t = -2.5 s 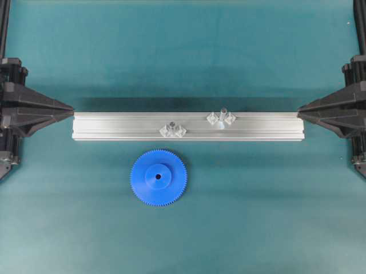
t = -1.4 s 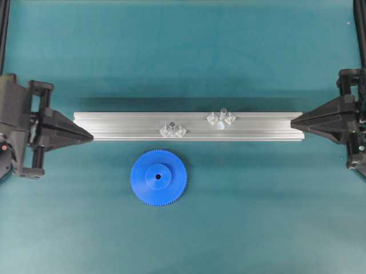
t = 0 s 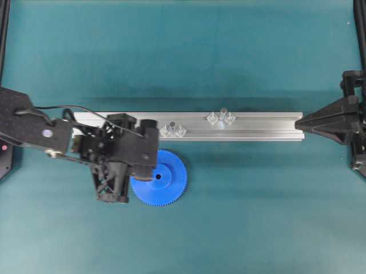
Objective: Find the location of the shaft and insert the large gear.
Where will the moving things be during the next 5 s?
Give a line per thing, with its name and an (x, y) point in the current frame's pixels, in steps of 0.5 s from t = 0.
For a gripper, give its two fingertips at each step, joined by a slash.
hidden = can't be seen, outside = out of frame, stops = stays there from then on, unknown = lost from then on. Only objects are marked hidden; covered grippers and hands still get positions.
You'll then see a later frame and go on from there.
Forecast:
robot's left gripper: (150, 170)/(150, 172) (158, 173)/(158, 175) (165, 178)/(165, 180) (165, 180)/(165, 182) (164, 179)/(163, 182) (172, 163)/(165, 201) (169, 163)/(163, 199) (169, 162)/(162, 198) (169, 163)/(163, 198) (168, 164)/(163, 197) (164, 167)/(160, 194)

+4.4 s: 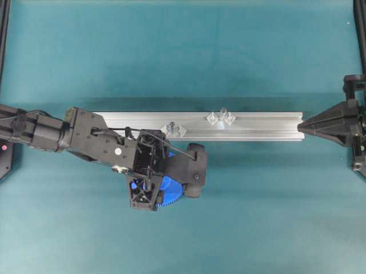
large blue gear: (158, 178) (158, 178) (162, 171) (166, 165) (170, 158) (190, 141) (208, 126) (223, 115) (228, 113) (227, 111) (225, 109)
robot's left gripper: (168, 163)/(163, 198) (165, 167)/(160, 194) (164, 166)/(159, 194) (164, 162)/(159, 191) (181, 141)/(175, 171) (203, 121)/(195, 152) (221, 105)/(212, 136) (232, 98)/(225, 127) (240, 99)/(233, 128) (237, 96)/(230, 125) (234, 89)/(228, 118)
robot's right gripper: (304, 123)/(304, 123) (304, 123)/(304, 123) (304, 123)/(304, 123) (304, 123)/(304, 123) (304, 123)/(304, 123) (306, 120)/(306, 120) (308, 118)/(308, 118) stops

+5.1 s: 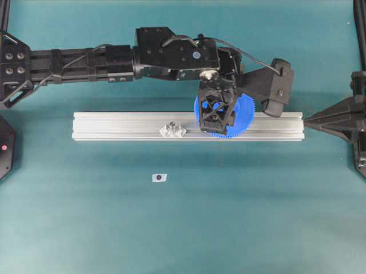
robot's left gripper: (234, 89)/(228, 117) (229, 88)/(224, 116) (228, 93)/(222, 120) (232, 89)/(226, 117) (232, 88)/(226, 117) (230, 86)/(224, 117) (231, 79)/(225, 112) (233, 78)/(227, 111) (238, 85)/(232, 119) (236, 88)/(230, 122) (232, 88)/(227, 122)

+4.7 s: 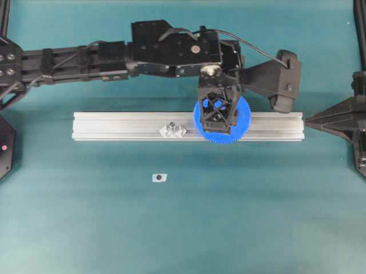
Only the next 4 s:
robot's left gripper: (234, 87)/(229, 121) (227, 94)/(224, 129) (230, 93)/(227, 128) stops

